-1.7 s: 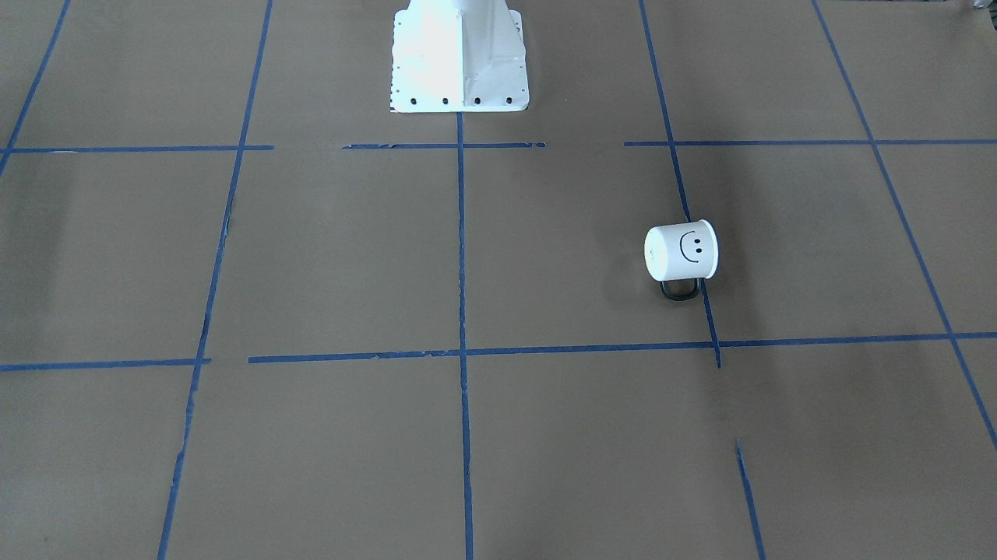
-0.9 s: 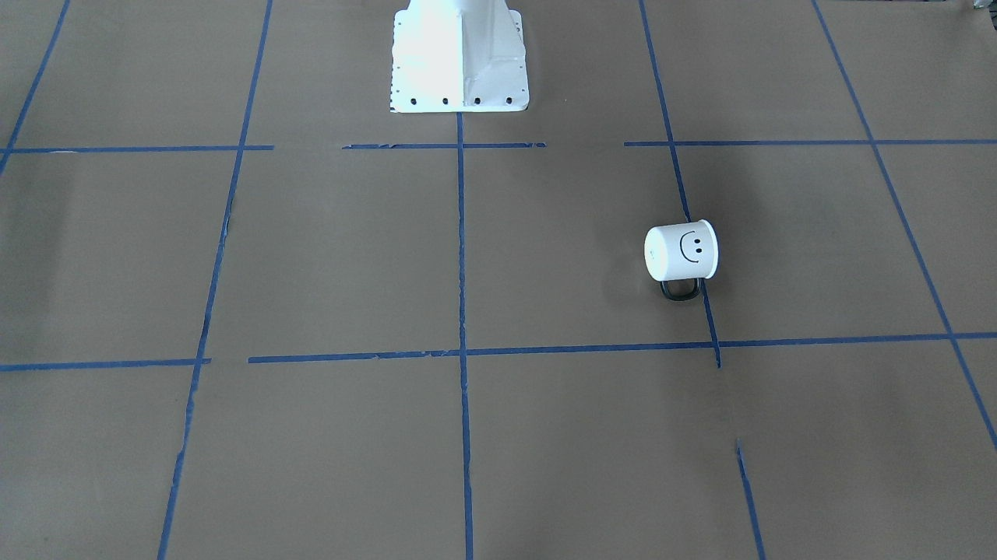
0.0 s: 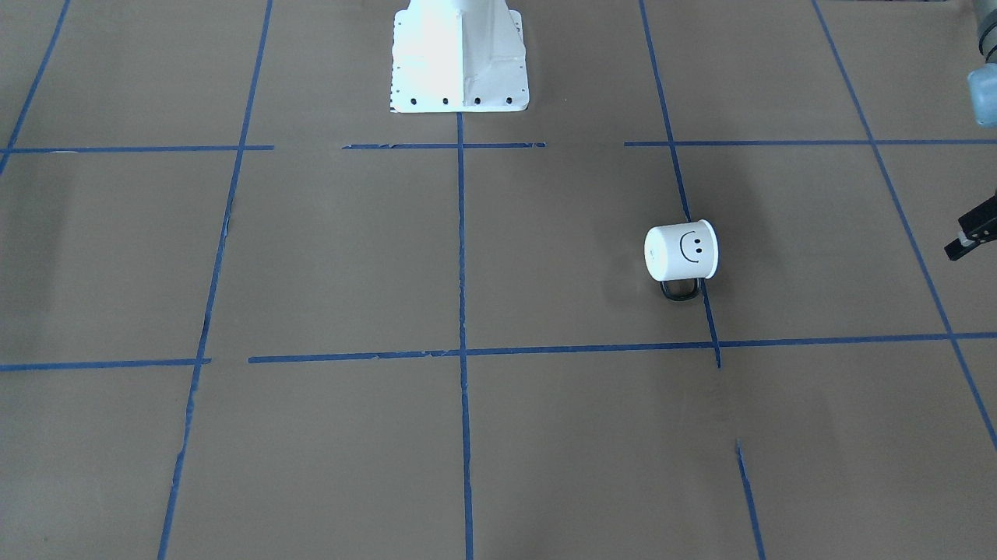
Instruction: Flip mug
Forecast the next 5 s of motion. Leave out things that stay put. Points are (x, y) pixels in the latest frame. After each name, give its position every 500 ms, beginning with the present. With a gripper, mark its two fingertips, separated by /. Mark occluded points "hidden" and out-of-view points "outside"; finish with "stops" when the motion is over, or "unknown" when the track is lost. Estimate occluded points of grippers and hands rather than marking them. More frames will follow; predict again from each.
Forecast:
robot's left gripper: outside/(954, 254) (932, 246)/(890, 236) (867, 232)/(842, 221) (822, 233)/(808, 218) (764, 245)/(749, 227) (726, 249)/(708, 232) (703, 243)/(685, 226) (688, 240)/(671, 224) (679, 236)/(668, 226) (673, 235)/(664, 227) (657, 232)/(652, 228)

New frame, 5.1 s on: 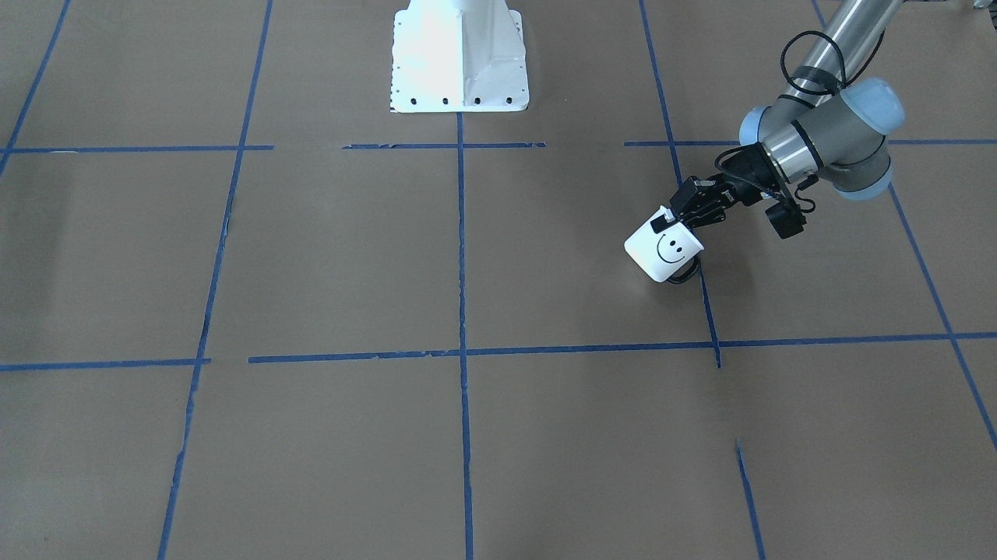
white smiley mug with black handle: (664, 247) (653, 245) (614, 252) (570, 260) (527, 269) (494, 270) (477, 267) (469, 256) stops
robot's left gripper: (653, 231)/(652, 229) (643, 229)/(641, 228) (610, 234)/(607, 233) (552, 247)/(549, 246) (499, 246)/(495, 245) (463, 248)/(459, 247) (447, 251)/(443, 250) (445, 244)/(442, 243) (438, 234)/(434, 234) (445, 241)/(442, 240) (449, 238)/(443, 237)

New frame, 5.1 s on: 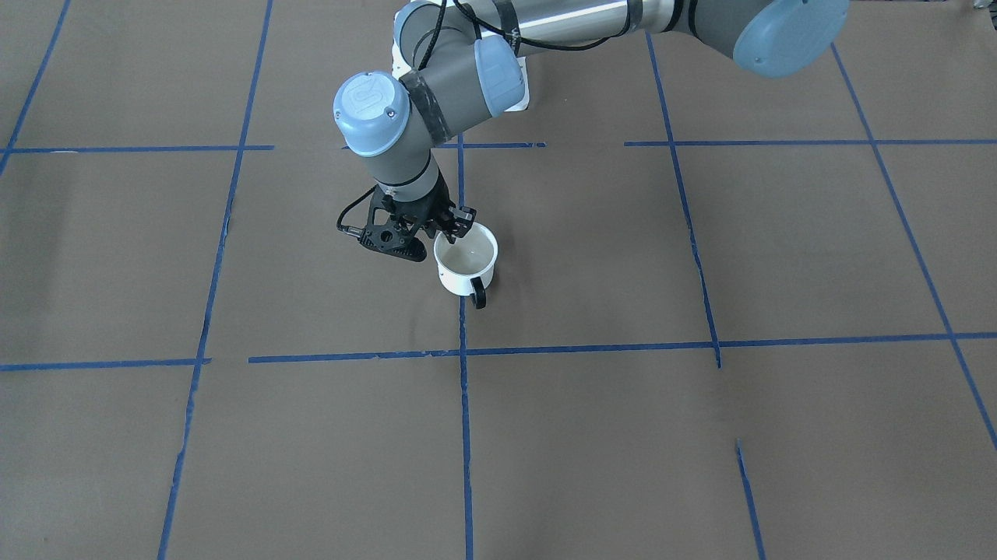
robot's left gripper: (452, 238)/(438, 234) (466, 231)/(416, 217) (484, 227)/(429, 212) (569, 261)/(507, 240) (687, 302)/(621, 277) (813, 323)/(743, 295) (922, 315)/(848, 291) outside/(951, 259) outside outside outside

